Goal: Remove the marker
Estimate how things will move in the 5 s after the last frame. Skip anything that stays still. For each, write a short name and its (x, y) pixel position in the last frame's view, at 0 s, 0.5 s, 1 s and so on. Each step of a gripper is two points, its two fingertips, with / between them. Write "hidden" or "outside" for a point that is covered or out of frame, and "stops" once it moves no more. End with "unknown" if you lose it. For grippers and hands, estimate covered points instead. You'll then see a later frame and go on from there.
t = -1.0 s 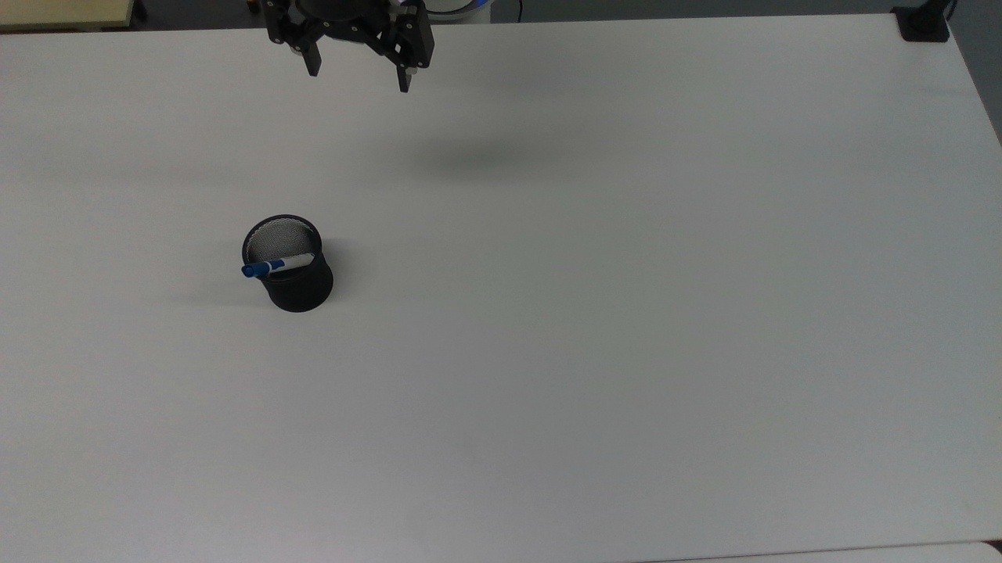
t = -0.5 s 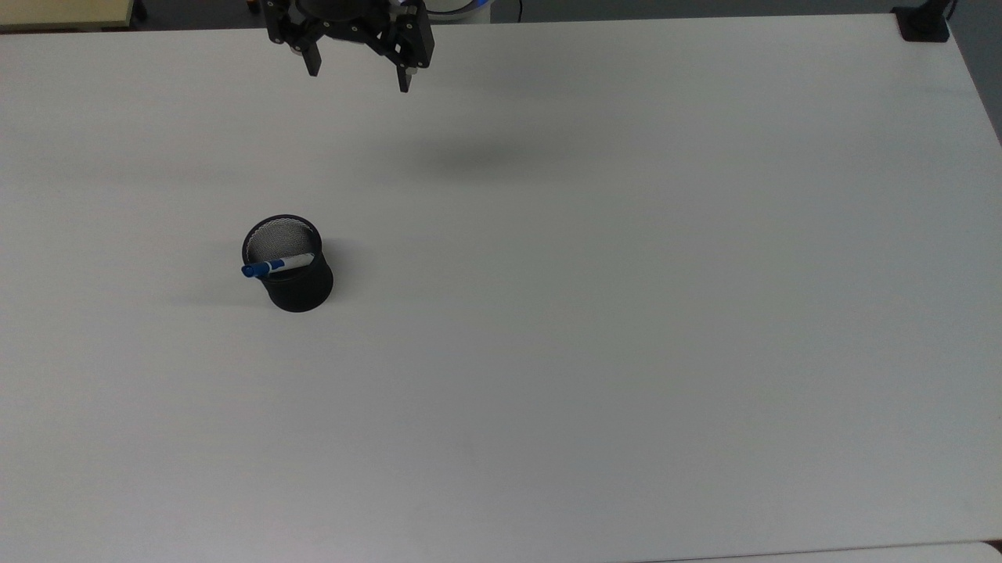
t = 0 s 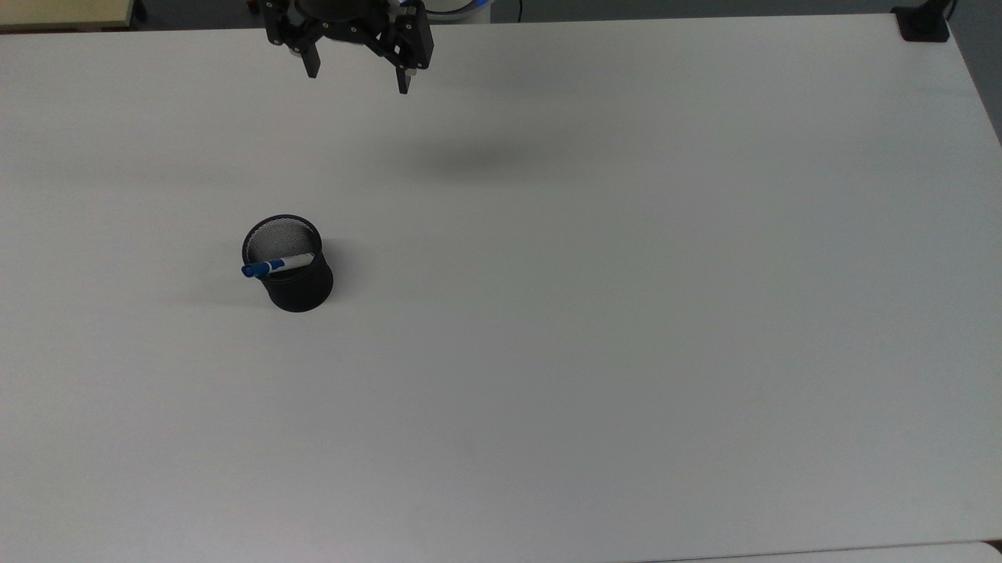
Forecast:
blue and white marker: (279, 266) (279, 266) (279, 266) (279, 266) (277, 264) (265, 258) (265, 253) (370, 208) (445, 222) (459, 255) (457, 263)
black mesh pen cup: (288, 263) (288, 263) (288, 263) (288, 263) (288, 263) (268, 251) (283, 258) stops
gripper: (318, 74)/(400, 87) (277, 128)/(360, 144) (194, 217)/(264, 238) (193, 245)/(248, 260) (216, 267)/(262, 278) (237, 276)/(254, 280) (225, 265)/(241, 269) (323, 222)/(341, 223) (446, 265)/(461, 265) (450, 292)/(467, 291) (438, 309)/(478, 307)

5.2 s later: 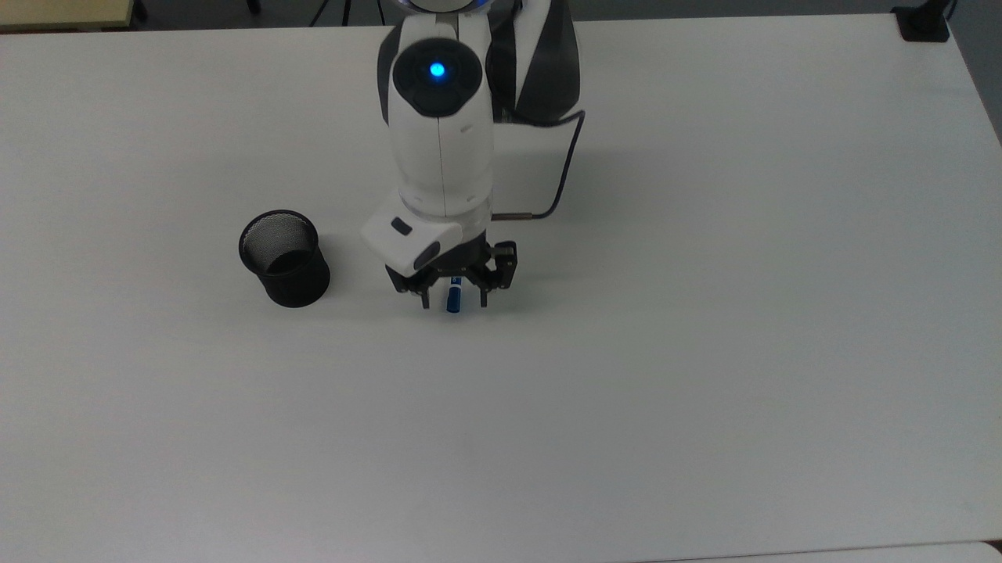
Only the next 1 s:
gripper: (429, 302)/(481, 300) (341, 131)/(423, 134) (321, 73)/(404, 78)

